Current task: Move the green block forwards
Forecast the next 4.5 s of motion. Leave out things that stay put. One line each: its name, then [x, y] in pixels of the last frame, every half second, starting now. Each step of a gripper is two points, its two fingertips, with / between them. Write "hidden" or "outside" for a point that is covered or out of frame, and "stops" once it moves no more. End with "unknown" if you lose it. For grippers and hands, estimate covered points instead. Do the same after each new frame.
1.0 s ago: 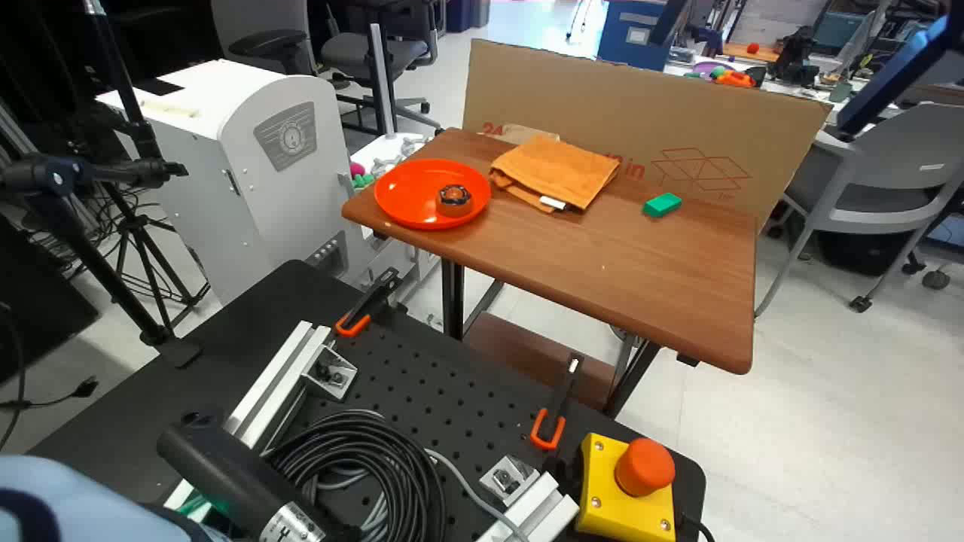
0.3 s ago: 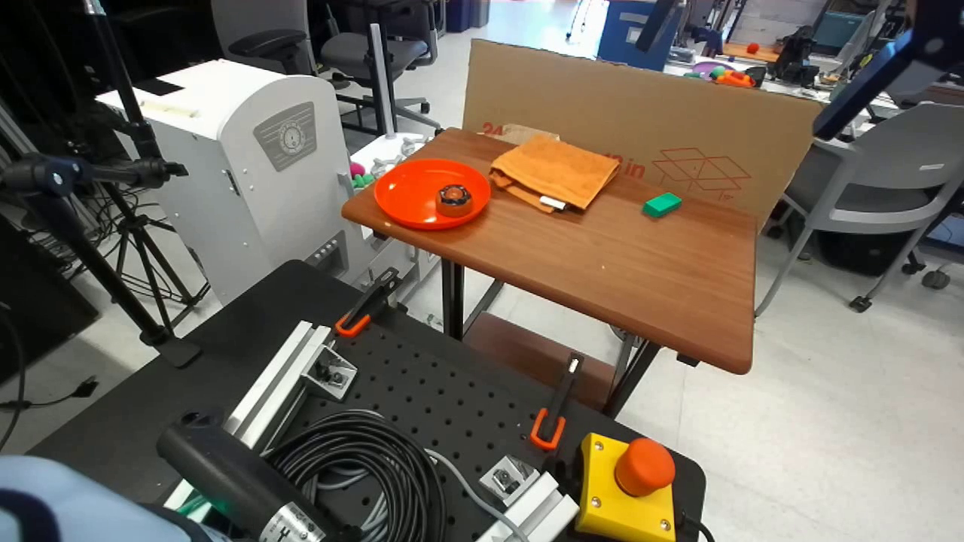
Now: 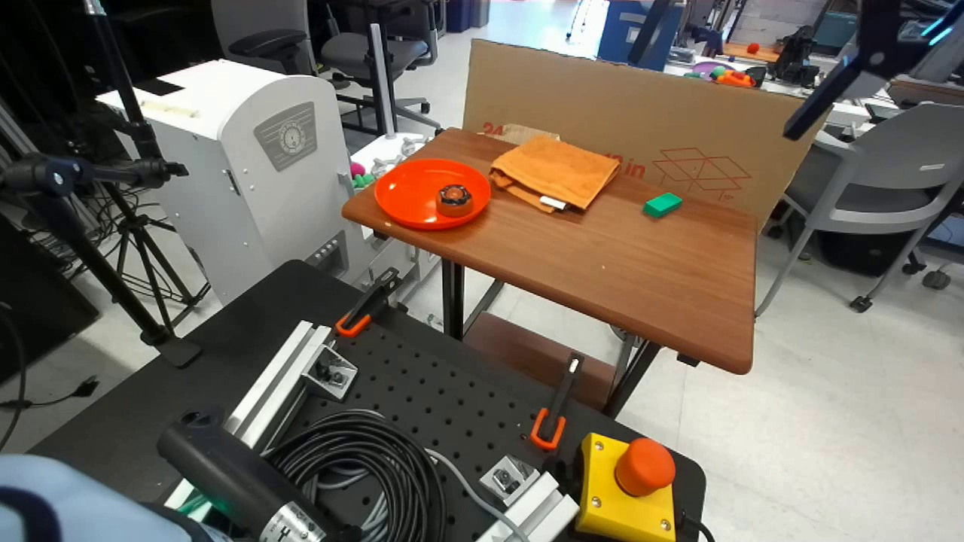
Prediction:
green block: [661, 205] [661, 205] [661, 205] [661, 205] [661, 205] [661, 205] [660, 205] [629, 173] [599, 192] [572, 235]
robot gripper: [633, 62]/[791, 135] [677, 53]/[798, 107] [683, 76]/[776, 119] [669, 114]/[740, 150] [655, 153]/[707, 183] [641, 179]/[689, 205] [643, 195]/[671, 212] [618, 167]/[638, 180] [589, 186]/[608, 198] [562, 229]/[583, 242]

